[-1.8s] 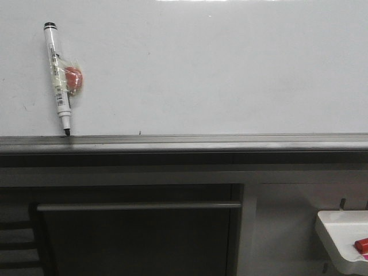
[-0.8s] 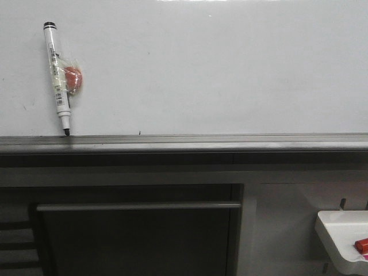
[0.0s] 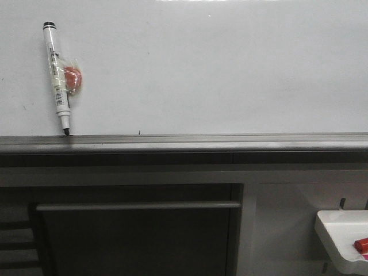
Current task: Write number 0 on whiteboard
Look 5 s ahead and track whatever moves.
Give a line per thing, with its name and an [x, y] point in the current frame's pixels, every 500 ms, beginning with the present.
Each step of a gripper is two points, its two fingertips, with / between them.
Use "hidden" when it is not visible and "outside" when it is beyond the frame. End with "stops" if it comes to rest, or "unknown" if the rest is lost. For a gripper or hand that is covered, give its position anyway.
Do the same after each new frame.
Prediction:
white marker with taped red magnet: [60, 78] [60, 78] [60, 78] [60, 78] [60, 78] [60, 78] [62, 77] [73, 45] [85, 13] [97, 10] [98, 22]
left gripper: outside outside outside [57, 69]/[23, 30] [72, 84]/[60, 56] [74, 94]/[71, 70] [74, 101]/[79, 82] [78, 76]/[75, 60] [85, 48]/[74, 36] [93, 43]/[81, 28] [93, 55]/[82, 32]
right gripper: outside outside outside outside outside outside outside outside outside [191, 31]/[199, 18] [152, 26]/[161, 19]

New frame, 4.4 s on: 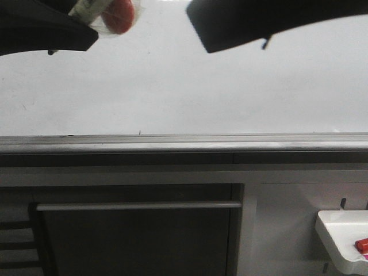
white marker with taped red magnet: [97, 8] [98, 20] [99, 32] [100, 35] [121, 43] [139, 58] [128, 78] [117, 50] [95, 59] [127, 22] [133, 46]
left gripper: [93, 41]/[81, 28] [93, 53]/[82, 31] [94, 64]/[83, 35] [93, 69]/[83, 38] outside outside outside outside outside outside outside
right gripper: [199, 32]/[206, 17] [160, 27]/[169, 19] [121, 22]/[132, 20] [119, 19]/[130, 21] [138, 29]/[148, 30] [153, 47]/[163, 48] [136, 71]/[148, 71] [123, 39]/[136, 40] [96, 48]/[112, 47] [134, 10]/[150, 10] [139, 33]/[155, 32]

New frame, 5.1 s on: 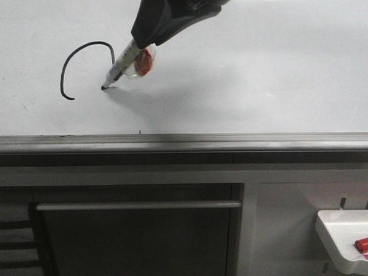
white marker with taped red magnet: [132, 54] [118, 59] [105, 62] [110, 63] [122, 52] [112, 35] [103, 36] [94, 32] [35, 41] [3, 65] [12, 79]
left gripper: outside outside outside outside outside [89, 80]/[71, 42] [104, 81]/[86, 50] [94, 74]/[80, 56] [38, 73]/[30, 52] [11, 90]/[8, 58] [24, 104]/[25, 65]
right gripper: [137, 41]/[154, 40] [122, 45]/[138, 44] [108, 49]/[124, 48] [112, 50]/[131, 47] [125, 33]/[147, 30] [118, 11]/[141, 10] [109, 11]/[132, 8] outside outside outside outside

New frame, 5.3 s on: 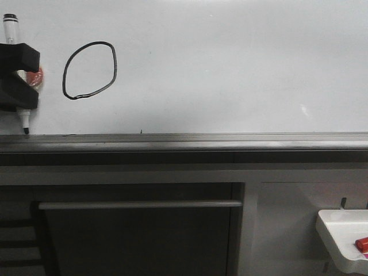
white marker with taped red magnet: [21, 74] [22, 56] [22, 60] stops
left gripper: [36, 99]/[37, 62] [37, 82]/[37, 45] [37, 86]/[38, 48] [44, 84]/[38, 48] [14, 55]/[0, 13] outside outside outside outside outside outside

